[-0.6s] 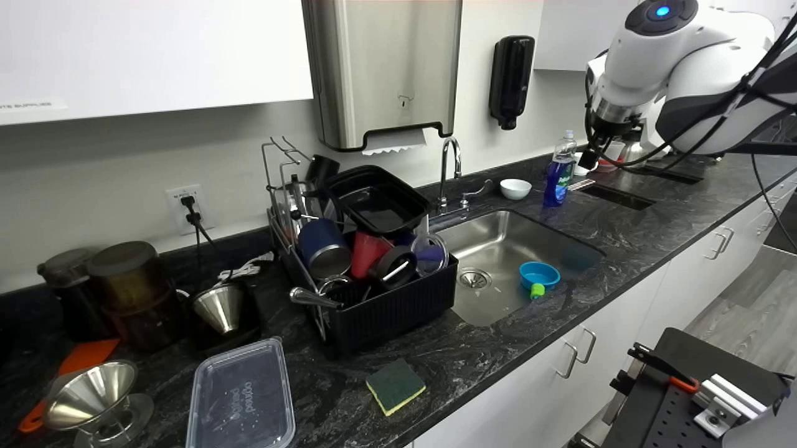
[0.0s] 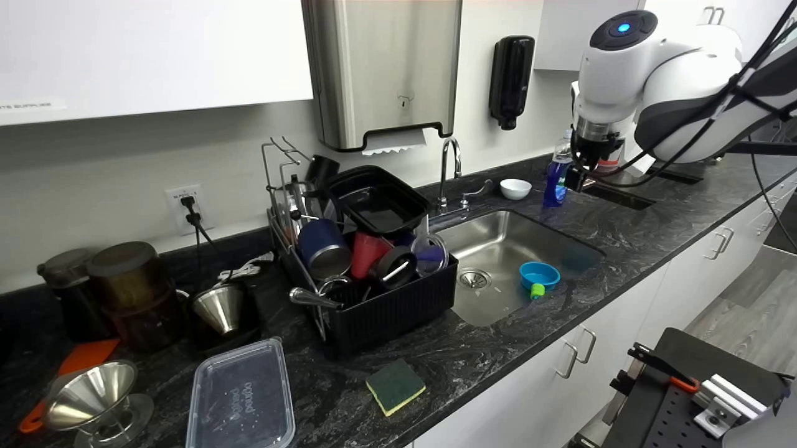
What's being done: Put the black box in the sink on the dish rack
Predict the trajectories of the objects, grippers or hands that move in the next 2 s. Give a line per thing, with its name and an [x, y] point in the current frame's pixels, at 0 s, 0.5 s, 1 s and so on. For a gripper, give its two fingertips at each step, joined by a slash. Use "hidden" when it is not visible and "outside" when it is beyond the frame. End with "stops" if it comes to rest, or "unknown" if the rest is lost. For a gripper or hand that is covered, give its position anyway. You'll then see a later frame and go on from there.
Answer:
gripper: [601, 159]/[577, 188] [616, 157]/[587, 187] [623, 155]/[592, 182] [628, 140]/[595, 161] [628, 121]/[594, 137]

